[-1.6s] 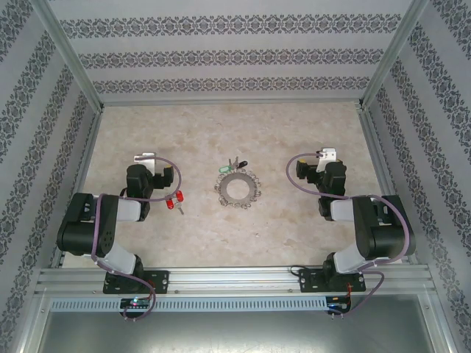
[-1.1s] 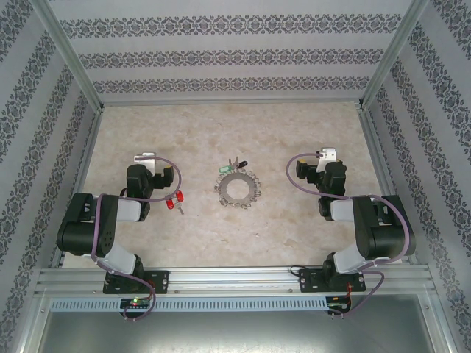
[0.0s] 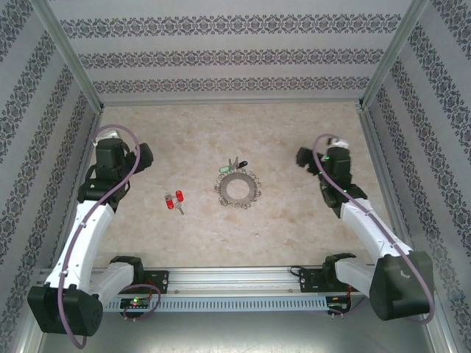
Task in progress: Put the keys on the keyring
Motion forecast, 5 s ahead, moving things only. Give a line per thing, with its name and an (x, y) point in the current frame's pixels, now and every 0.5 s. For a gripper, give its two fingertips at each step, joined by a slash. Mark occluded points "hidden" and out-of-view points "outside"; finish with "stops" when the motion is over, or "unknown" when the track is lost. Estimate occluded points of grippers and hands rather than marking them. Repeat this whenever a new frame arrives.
robot's left gripper: (116, 161)/(143, 150) (143, 193)/(167, 184) (145, 209)/(168, 198) (144, 203)/(167, 193) (143, 206)/(166, 196) (143, 205)/(167, 196) (145, 206)/(168, 196) (147, 206)/(169, 196) (163, 187)/(182, 182) (175, 189)/(191, 183) (178, 184)/(194, 182)
robot's right gripper: (304, 150)/(327, 158) (253, 197)/(271, 193) (255, 197)/(265, 195) (248, 203)/(257, 200) (249, 201)/(261, 197) (250, 194)/(257, 192) (250, 193)/(255, 191) (254, 193)/(254, 193) (250, 188)/(250, 188) (252, 198)/(253, 197) (252, 192)/(252, 192)

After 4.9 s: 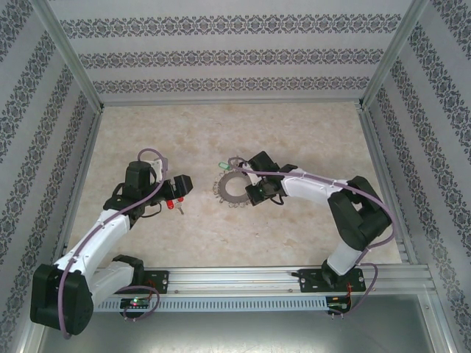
metal keyring disc with tagged keys: (235, 188) (234, 188) (232, 188) (234, 188) (235, 180) (236, 176) (235, 173) (236, 172) (240, 168) (242, 172) (244, 182)
robot's left gripper: (175, 186)/(192, 182) (209, 173)/(221, 195) (233, 178)/(240, 204) (237, 177)/(246, 198) (228, 167)/(240, 184) (229, 172)/(236, 183) (231, 175)/(234, 179) (230, 180)/(231, 182) (235, 168)/(236, 171) (235, 182)/(235, 185) (236, 194)/(236, 197)
robot's right gripper: (252, 195)/(253, 195) (247, 174)/(247, 174) (247, 174)/(247, 174) (248, 174)/(249, 174) (248, 169)/(248, 169) (250, 162)/(250, 162) (246, 162)/(246, 162) (241, 162)/(242, 162) (259, 168)/(270, 163) (252, 183)/(264, 161) (257, 184)/(266, 163)

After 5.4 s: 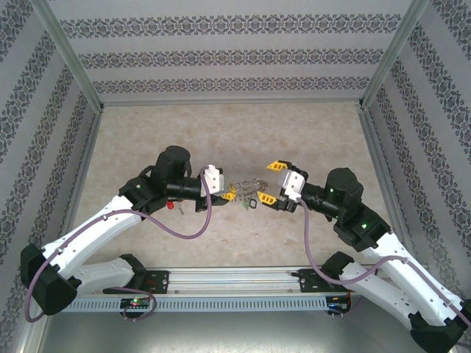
metal keyring disc with tagged keys: (245, 190) (244, 188) (243, 186) (242, 181) (241, 179) (241, 179) (241, 180) (241, 184) (241, 187) (240, 190) (240, 193)
robot's left gripper: (235, 193)/(235, 196) (235, 193)/(235, 196) (233, 189)/(233, 192) (231, 186)/(231, 188) (230, 184)/(231, 187) (230, 183)/(230, 186) (229, 182)/(230, 185) (229, 183)/(230, 185) (231, 184)/(231, 187) (233, 193)/(233, 196) (233, 198)/(233, 200)
robot's right gripper: (258, 191)/(267, 169) (244, 192)/(250, 171) (252, 176)/(261, 157) (247, 185)/(254, 166) (240, 173)/(249, 156) (241, 170)/(245, 162) (242, 174)/(248, 161) (248, 185)/(252, 169) (249, 185)/(254, 170) (252, 188)/(254, 175) (255, 190)/(256, 178)

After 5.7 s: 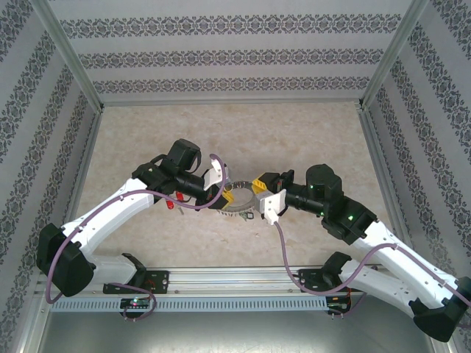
metal keyring disc with tagged keys: (238, 198) (238, 198) (238, 198) (237, 198) (235, 199) (235, 197) (235, 196) (235, 193) (235, 186) (234, 179) (232, 165)
robot's left gripper: (233, 200)/(233, 202) (233, 200)/(233, 202) (232, 199)/(232, 202) (231, 199)/(231, 202) (230, 200)/(230, 203) (233, 198)/(233, 200) (233, 198)/(234, 200) (234, 196)/(234, 198) (230, 189)/(231, 191) (227, 185)/(228, 187) (225, 167)/(225, 170)
robot's right gripper: (253, 186)/(253, 182) (252, 184)/(252, 184) (254, 181)/(254, 181) (256, 189)/(256, 180) (243, 195)/(243, 182) (239, 194)/(239, 181) (240, 184)/(240, 178) (239, 182)/(240, 176) (239, 184)/(242, 174) (235, 183)/(238, 172) (241, 194)/(244, 181)

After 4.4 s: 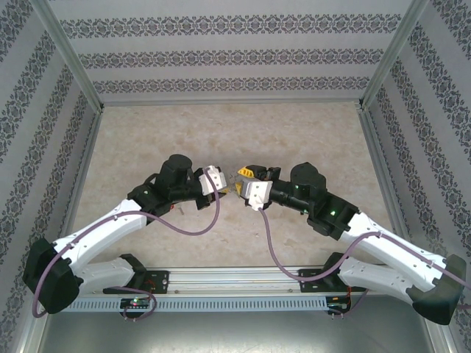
metal keyring disc with tagged keys: (234, 182) (232, 168) (233, 158) (235, 153) stops
robot's left gripper: (228, 186)/(229, 189) (225, 171)/(225, 174) (225, 157)/(225, 159) stops
robot's right gripper: (236, 184)/(239, 173) (240, 195)/(243, 181) (242, 183)/(247, 172) (238, 166)/(243, 158) (236, 160)/(241, 153) (233, 160)/(238, 153) (237, 160)/(242, 153) (239, 167)/(245, 157) (239, 161)/(245, 153) (234, 160)/(240, 152) (234, 158)/(240, 150)

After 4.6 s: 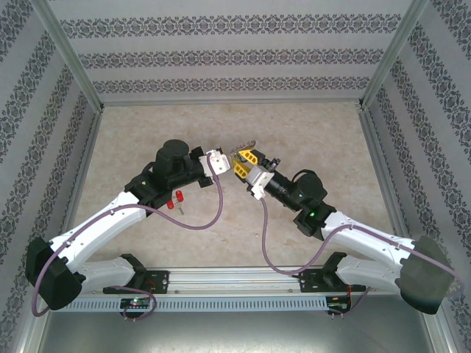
metal keyring disc with tagged keys: (237, 150) (236, 149) (235, 148) (235, 148) (237, 149) (239, 152) (239, 165) (239, 179) (241, 186) (232, 194) (231, 190)
robot's left gripper: (228, 156)/(229, 159) (227, 156)/(228, 159) (226, 155)/(227, 158) (225, 154)/(227, 157) (227, 156)/(228, 158) (232, 159)/(234, 161) (217, 152)/(232, 180) (223, 170)/(227, 181) (224, 166)/(225, 174) (229, 173)/(230, 179) (230, 175)/(230, 181)
robot's right gripper: (234, 160)/(239, 152) (234, 157)/(240, 150) (233, 156)/(237, 151) (238, 151)/(241, 149) (242, 149)/(242, 149) (242, 145)/(242, 145) (254, 141)/(254, 140) (245, 156)/(245, 156) (241, 172)/(241, 171) (234, 177)/(233, 176) (233, 176)/(233, 176)

